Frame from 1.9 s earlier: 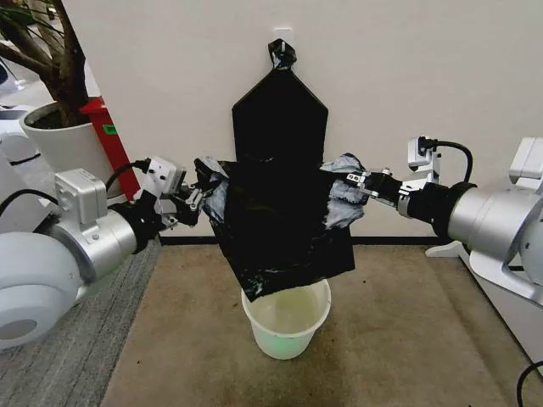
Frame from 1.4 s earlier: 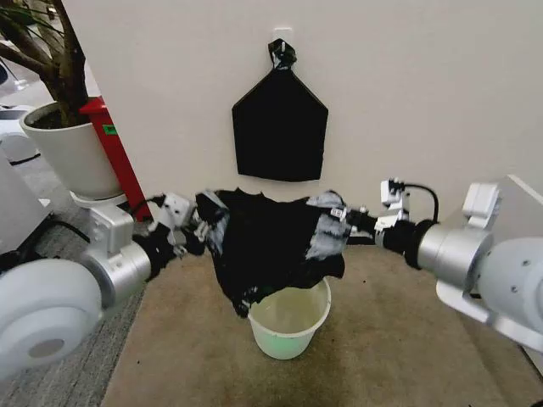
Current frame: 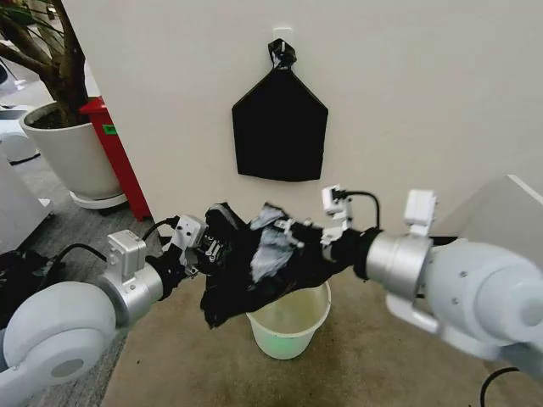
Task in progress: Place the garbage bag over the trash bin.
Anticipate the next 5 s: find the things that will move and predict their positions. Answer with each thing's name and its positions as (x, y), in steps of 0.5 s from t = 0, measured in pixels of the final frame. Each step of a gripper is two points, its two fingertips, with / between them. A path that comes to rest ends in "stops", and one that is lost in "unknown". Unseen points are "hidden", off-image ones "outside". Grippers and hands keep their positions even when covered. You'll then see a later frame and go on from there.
black plastic garbage bag: (266, 263) (267, 268) (271, 276) (277, 282) (282, 274) (280, 273) (283, 292) (282, 308) (283, 321) (285, 325) (287, 321)
robot's left gripper: (232, 232)/(232, 232) (217, 237)/(217, 237) (230, 254)/(231, 254) (224, 258)/(224, 258) (247, 223)/(247, 223) (234, 237)/(234, 237) (227, 280)/(227, 280) (223, 316)/(224, 316) (225, 331)/(226, 331) (228, 338)/(228, 338) (230, 313)/(230, 313)
robot's right gripper: (270, 215)/(270, 215) (257, 208)/(257, 208) (290, 237)/(290, 237) (308, 255)/(308, 255) (327, 255)/(326, 255) (325, 262)/(325, 262) (335, 288)/(335, 288) (337, 312)/(337, 312) (339, 330)/(339, 330) (341, 327)/(341, 327) (339, 306)/(339, 306)

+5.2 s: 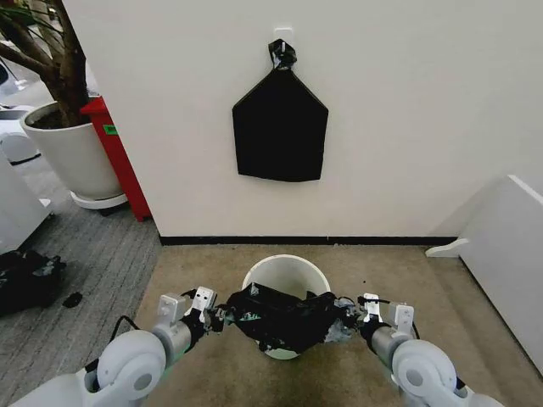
robot's left gripper: (230, 305)/(230, 305) (233, 302)/(233, 302) (229, 301)/(229, 301) (229, 293)/(229, 293) (227, 303)/(227, 303) (228, 307)/(228, 307) (229, 309)/(229, 309) (228, 304)/(228, 304) (211, 306)/(228, 309) (210, 312)/(240, 320) (204, 301)/(232, 308)
robot's right gripper: (340, 306)/(340, 306) (341, 303)/(341, 303) (336, 299)/(336, 299) (336, 299)/(336, 299) (334, 301)/(334, 301) (333, 302)/(333, 302) (334, 306)/(334, 306) (335, 304)/(335, 304) (350, 307)/(338, 307) (360, 310)/(334, 311) (361, 312)/(334, 312)

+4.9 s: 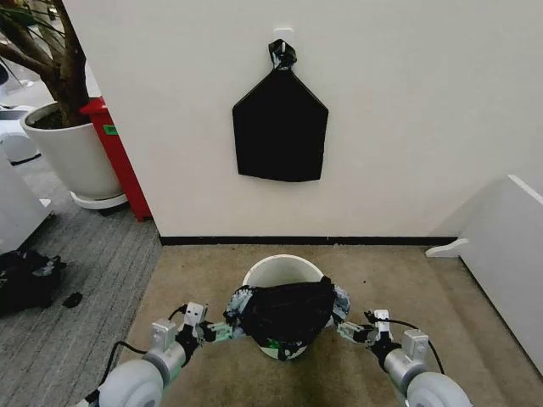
robot's left gripper: (205, 304)/(234, 312) (205, 298)/(232, 308) (211, 300)/(237, 316) (208, 298)/(232, 315) (219, 298)/(238, 324) (198, 286)/(221, 303) (202, 292)/(224, 312) (205, 301)/(225, 324) (208, 293)/(230, 315) (211, 293)/(233, 315) (214, 293)/(236, 315)
robot's right gripper: (361, 312)/(334, 312) (360, 315)/(333, 315) (361, 315)/(333, 314) (367, 305)/(339, 301) (369, 302)/(340, 297) (367, 304)/(338, 299) (367, 305)/(338, 299) (365, 290)/(335, 287) (320, 261)/(291, 280) (289, 275)/(265, 302) (275, 271)/(251, 296)

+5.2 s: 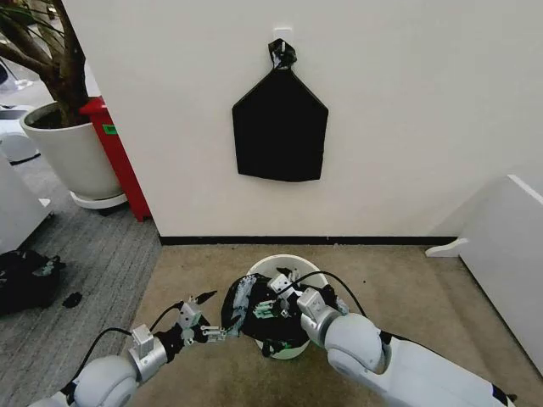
black plastic garbage bag: (283, 313) (282, 312) (283, 311) (283, 312) (283, 312) (283, 312) (283, 312) (283, 312) (282, 311) (279, 309) (275, 297)
pale green trash bin: (286, 306) (286, 306) (286, 306) (286, 306) (286, 306) (286, 306) (286, 306) (286, 306) (285, 305) (284, 301) (283, 291)
robot's left gripper: (215, 293)/(237, 315) (220, 297)/(242, 319) (214, 288)/(237, 309) (195, 282)/(221, 298) (160, 266)/(193, 262) (118, 284)/(158, 275) (117, 277)/(157, 269) (121, 274)/(160, 266) (122, 270)/(161, 263) (125, 267)/(164, 261) (131, 266)/(170, 261)
robot's right gripper: (274, 271)/(250, 296) (261, 261)/(233, 282) (277, 262)/(249, 281) (290, 269)/(260, 286) (316, 226)/(286, 238) (304, 236)/(281, 250) (295, 248)/(277, 264) (298, 251)/(284, 268) (292, 263)/(286, 269) (289, 267)/(288, 268) (297, 245)/(297, 245)

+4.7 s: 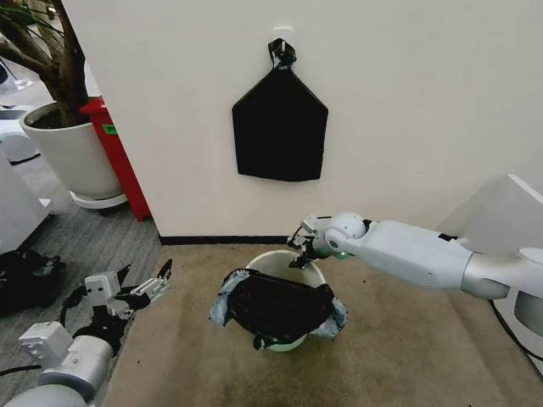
black plastic garbage bag: (278, 308) (273, 290) (269, 273) (266, 270) (266, 286) (268, 292) stops
pale green trash bin: (283, 299) (283, 286) (283, 273) (283, 274) (283, 293) (287, 297) stops
robot's left gripper: (128, 267)/(167, 261) (131, 265)/(170, 259) (136, 265)/(175, 260) (137, 264)/(175, 259) (140, 267)/(177, 262) (139, 266)/(178, 261) (140, 265)/(178, 261) (144, 259)/(182, 257) (164, 254)/(199, 256) (169, 240)/(202, 243) (206, 247)/(236, 250)
robot's right gripper: (291, 262)/(290, 263) (302, 241)/(302, 241) (310, 244)/(310, 244) (319, 266)/(319, 266) (317, 288)/(316, 288) (321, 294)/(320, 293) (323, 293)/(320, 291) (336, 285)/(317, 277) (358, 253)/(326, 246) (392, 234)/(357, 233) (401, 247)/(365, 244)

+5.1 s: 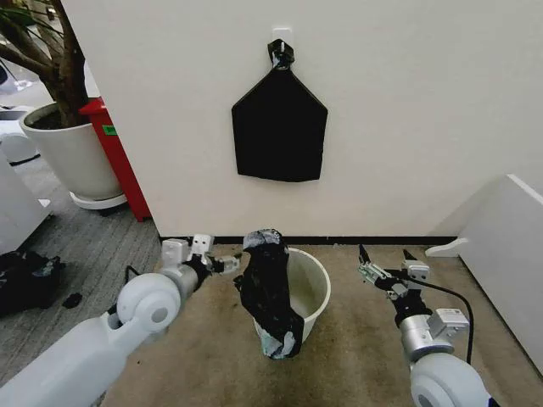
black plastic garbage bag: (269, 293) (269, 293) (269, 293) (269, 293) (269, 293) (269, 293) (271, 295) (271, 295) (269, 297) (268, 298) (267, 282)
pale green trash bin: (288, 298) (288, 298) (288, 298) (288, 298) (288, 298) (288, 298) (288, 298) (288, 298) (286, 298) (285, 298) (285, 281)
robot's left gripper: (210, 252)/(240, 256) (220, 261)/(251, 262) (228, 269)/(258, 269) (235, 275)/(265, 276) (230, 273)/(260, 274) (228, 274)/(258, 274) (238, 280)/(267, 280) (237, 285)/(264, 285) (243, 289)/(254, 289) (248, 290)/(248, 290) (244, 278)/(244, 278)
robot's right gripper: (401, 249)/(365, 246) (400, 258)/(364, 253) (396, 263)/(362, 256) (401, 263)/(366, 256) (399, 268)/(365, 260) (396, 271)/(362, 263) (394, 276)/(360, 268) (394, 278)/(360, 270) (391, 279)/(358, 271) (392, 277)/(359, 270) (393, 262)/(358, 253)

